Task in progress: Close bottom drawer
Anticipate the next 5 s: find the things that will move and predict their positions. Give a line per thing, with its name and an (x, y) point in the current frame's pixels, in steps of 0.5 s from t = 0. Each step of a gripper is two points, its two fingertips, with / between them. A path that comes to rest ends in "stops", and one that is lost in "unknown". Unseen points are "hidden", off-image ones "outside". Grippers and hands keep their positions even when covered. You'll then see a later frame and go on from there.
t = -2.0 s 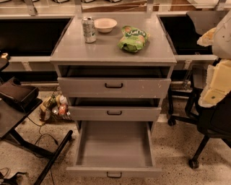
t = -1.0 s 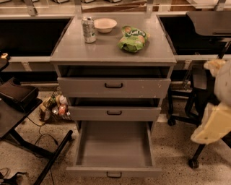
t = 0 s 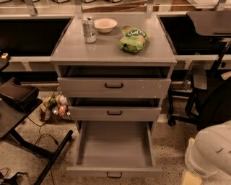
robot gripper with yellow fingers: (191, 140)/(182, 184) (191, 143)/(182, 184) (187, 143)/(179, 184) (176, 149)/(169, 183) (169, 154)/(162, 176) (167, 155)/(160, 175) (164, 157)/(159, 174) (160, 162)/(155, 175) (155, 171)/(151, 181) (150, 180)/(146, 184) (142, 180)/(140, 184)

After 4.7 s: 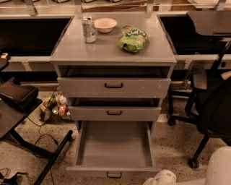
grey drawer with black handle: (114, 148) (114, 148) (114, 148) (114, 147) (114, 145) (114, 143) (114, 142) (114, 142) (115, 140) (114, 139) (114, 136)
robot gripper with yellow fingers: (147, 182)/(144, 184) (139, 179)/(137, 183) (136, 177)/(134, 181) (135, 175)/(134, 178) (135, 173)/(133, 175) (135, 170)/(134, 173) (134, 168)/(133, 171) (133, 167)/(132, 170) (132, 166)/(131, 168) (132, 164)/(131, 166) (130, 160)/(129, 163)

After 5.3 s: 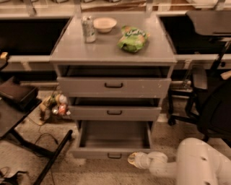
grey drawer with black handle: (114, 135) (115, 133) (115, 131) (115, 129) (115, 127) (115, 124) (115, 122) (115, 120) stops
robot gripper with yellow fingers: (129, 158)/(128, 160) (129, 155)/(128, 158) (130, 152)/(129, 155) (128, 148)/(128, 151) (128, 145)/(128, 147) (126, 142)/(126, 144) (125, 137)/(125, 139) (126, 135)/(126, 137) (126, 132)/(125, 134) (126, 132)/(125, 134) (125, 131)/(125, 137)

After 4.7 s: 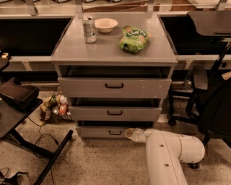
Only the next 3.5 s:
robot gripper with yellow fingers: (126, 132)/(125, 134) (125, 131)/(124, 138) (125, 130)/(124, 140) (125, 130)/(124, 140) (128, 127)/(127, 137) (134, 123)/(133, 132) (139, 118)/(138, 127) (142, 110)/(141, 122)

